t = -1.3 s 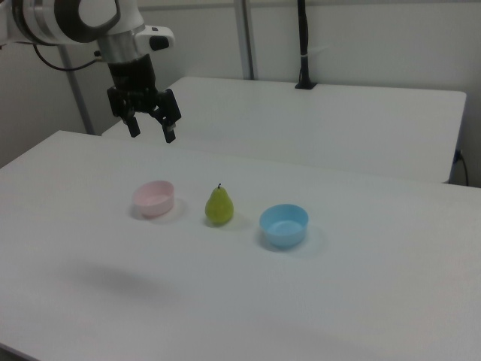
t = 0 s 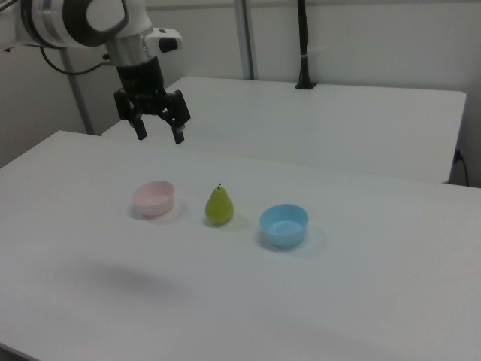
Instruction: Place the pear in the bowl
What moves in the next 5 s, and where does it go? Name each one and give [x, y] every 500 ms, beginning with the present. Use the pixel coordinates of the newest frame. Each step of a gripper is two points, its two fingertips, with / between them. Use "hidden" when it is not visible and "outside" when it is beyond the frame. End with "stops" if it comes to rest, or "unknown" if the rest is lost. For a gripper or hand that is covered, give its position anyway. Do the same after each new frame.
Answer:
green pear: [219, 207] [219, 207] [219, 207] [219, 207] [218, 206] [217, 202] [216, 193] [209, 185] [184, 178] [159, 171] [151, 178]
gripper: [180, 141]/[146, 138] [203, 153]/[169, 151] [218, 175]/[186, 171] [220, 192]/[190, 190] [227, 205]/[198, 202] [227, 209]/[206, 208] [228, 209]/[207, 207] [225, 185]/[204, 183] [193, 171]/[174, 169] [169, 171]/[150, 168] [160, 183]/[141, 181]

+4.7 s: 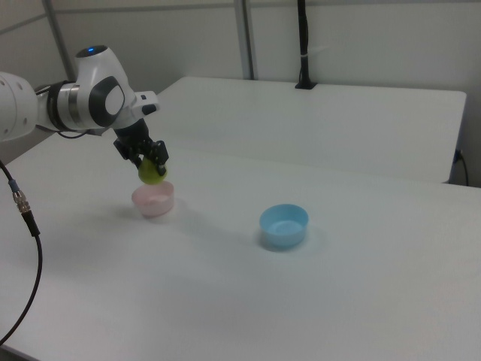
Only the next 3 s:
green pear: [151, 168] [150, 183] [152, 188] [154, 192] stops
gripper: [163, 173]/[144, 170] [161, 189]/[142, 186] [164, 192]/[146, 189] [166, 196]/[146, 192] [168, 184]/[143, 180] [170, 159]/[143, 156] [168, 142]/[140, 139]

